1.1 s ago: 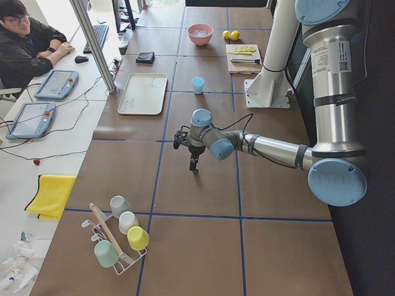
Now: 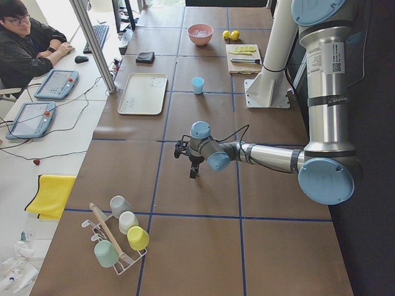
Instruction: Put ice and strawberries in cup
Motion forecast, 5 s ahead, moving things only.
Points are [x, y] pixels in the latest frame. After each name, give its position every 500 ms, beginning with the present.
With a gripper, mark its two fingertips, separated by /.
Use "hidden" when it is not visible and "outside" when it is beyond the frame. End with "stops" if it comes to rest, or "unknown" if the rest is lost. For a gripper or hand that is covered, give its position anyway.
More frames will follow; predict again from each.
small dark strawberry: [196, 171] [196, 171] [196, 171] [196, 167] [195, 160] [195, 147] [194, 124] [194, 100] [194, 89] [194, 81] [195, 76]
robot's left gripper: [194, 176]/[198, 162] [192, 176]/[196, 161] [192, 174]/[195, 163] [193, 171]/[195, 167] [194, 164]/[195, 159] [194, 152]/[195, 147] [193, 131]/[194, 126] [189, 102]/[190, 98] [196, 86]/[196, 83] [194, 78]/[195, 75] [192, 77]/[192, 74]

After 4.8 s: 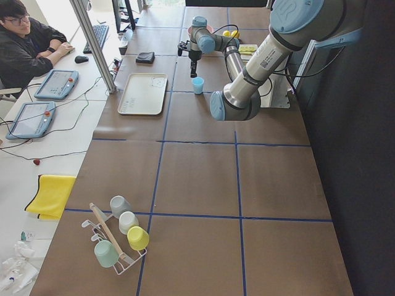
small dark strawberry: [194, 75] [195, 76] [196, 79] [197, 83] hidden hidden hidden hidden [197, 83] stops
robot's left gripper: [192, 77]/[192, 74] [193, 77]/[193, 74] [193, 79]/[193, 75] [194, 80]/[194, 71] [194, 85]/[197, 76] [180, 104]/[187, 94] [164, 134]/[174, 122] [161, 166]/[170, 150] [166, 207]/[175, 187] [174, 221]/[181, 199] [172, 219]/[179, 197]

